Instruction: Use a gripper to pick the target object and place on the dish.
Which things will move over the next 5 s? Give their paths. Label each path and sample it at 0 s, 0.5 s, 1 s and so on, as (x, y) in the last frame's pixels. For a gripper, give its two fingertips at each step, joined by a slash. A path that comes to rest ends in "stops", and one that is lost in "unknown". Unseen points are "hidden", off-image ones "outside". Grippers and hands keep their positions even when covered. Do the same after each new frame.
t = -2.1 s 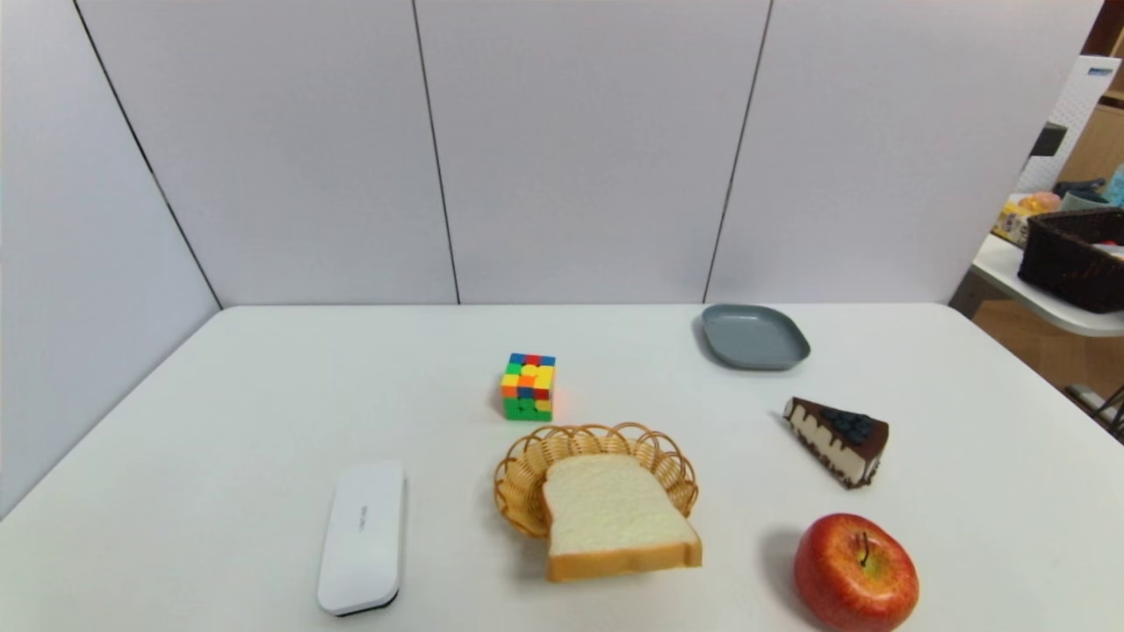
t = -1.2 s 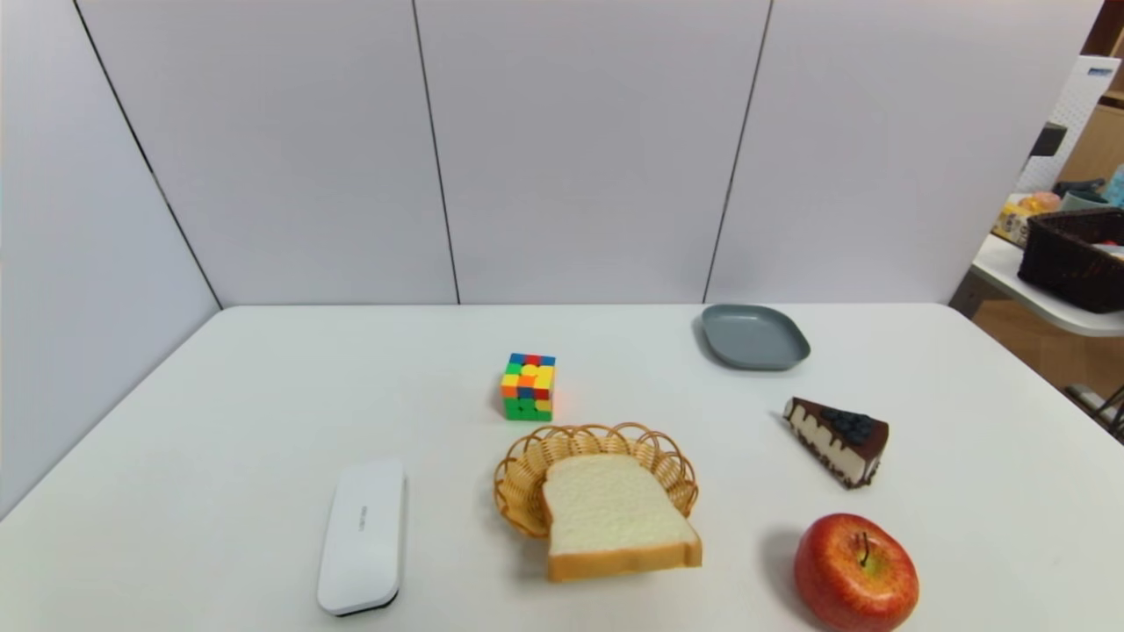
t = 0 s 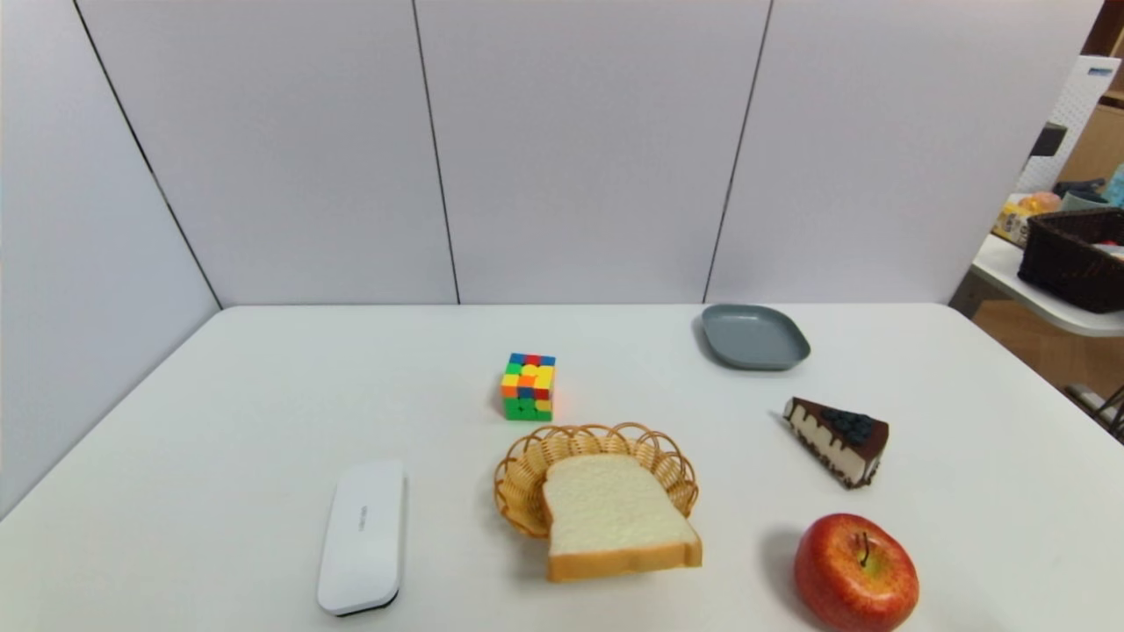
robot's right gripper: outside outside (1076, 595)/outside (1060, 446)/outside (1082, 354)/outside (1011, 395)/(1065, 256) (927, 452)/(964, 308) (821, 485)/(845, 338) (740, 570)/(746, 409) (704, 625)/(701, 460) (670, 627)/(666, 475)

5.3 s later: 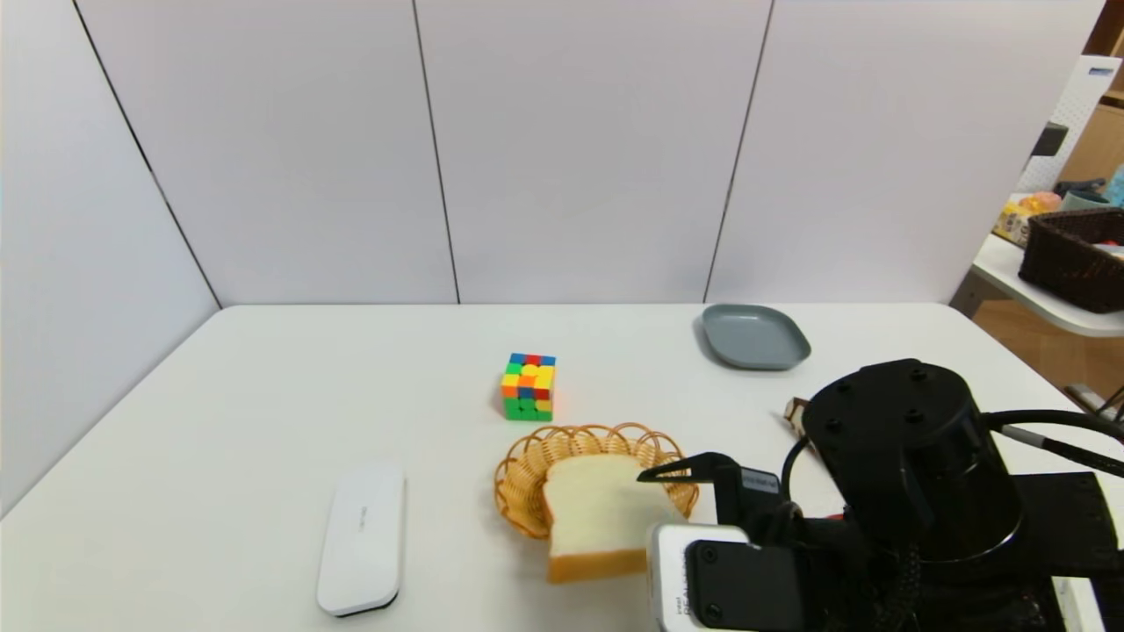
slice of white bread: (618, 516) (618, 516) (618, 516) (618, 515) (618, 513) (617, 509) (616, 501) (614, 474) (632, 389) (702, 275) (755, 219)
robot's right gripper: (647, 625)/(644, 479) (617, 606)/(620, 471) (608, 576)/(621, 451) (600, 551)/(619, 431) (614, 559)/(632, 437) (617, 530)/(627, 464) (620, 506)/(622, 493) (625, 480)/(627, 467) (638, 412)/(642, 400) (725, 266)/(732, 257) (790, 214)/(799, 208)

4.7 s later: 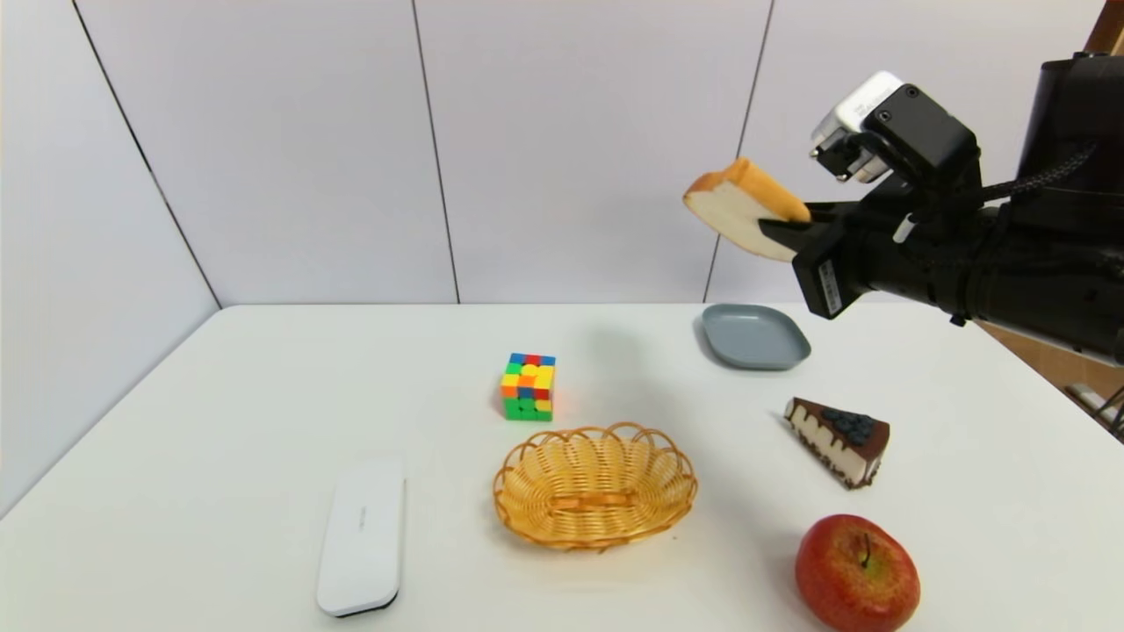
slice of white bread: (752, 212) (758, 224) (768, 244) (774, 270) (766, 284) (764, 287) (764, 287) (764, 292) (762, 297) (761, 301) (748, 309)
robot's right gripper: (768, 221)/(777, 214) (788, 226)/(796, 220) (780, 251)/(788, 248) (788, 280)/(796, 277) (777, 295)/(784, 292) (776, 297)/(782, 294) (776, 296)/(783, 292) (777, 302)/(784, 299) (778, 300)/(785, 297) (776, 308)/(789, 301) (754, 316)/(802, 291)

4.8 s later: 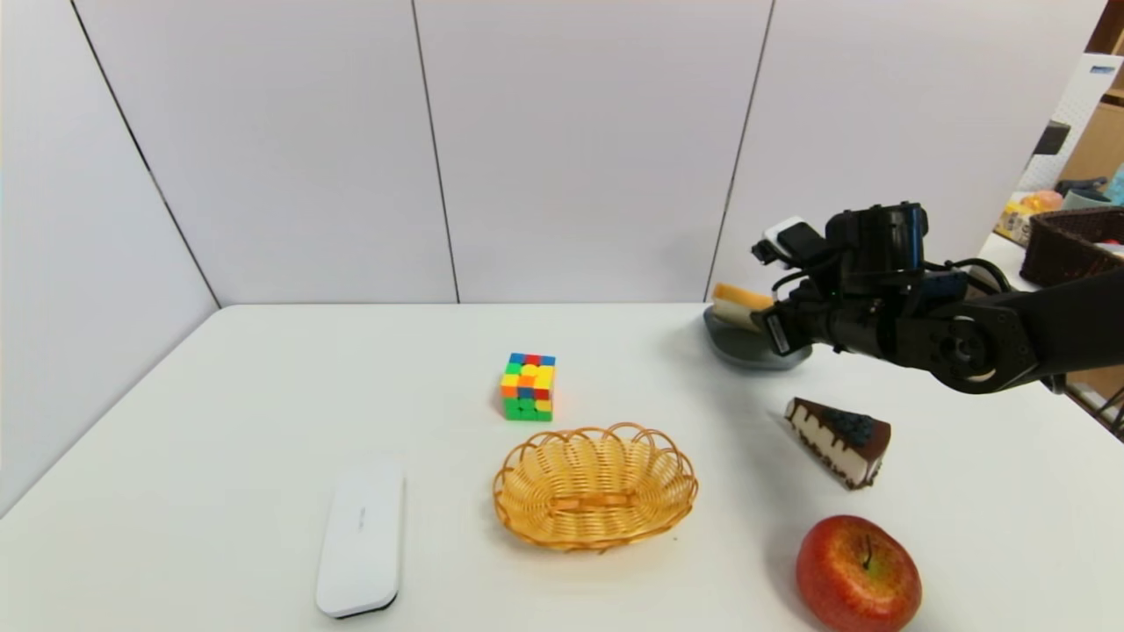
slice of white bread: (750, 311) (744, 306) (742, 312) (735, 341) stops
robot's right gripper: (760, 314)/(797, 294) (749, 312)/(807, 283) (750, 296)/(818, 264) (760, 295)/(834, 260) (780, 265)/(864, 228) (856, 197)/(965, 157) (1015, 168)/outside outside outside outside outside

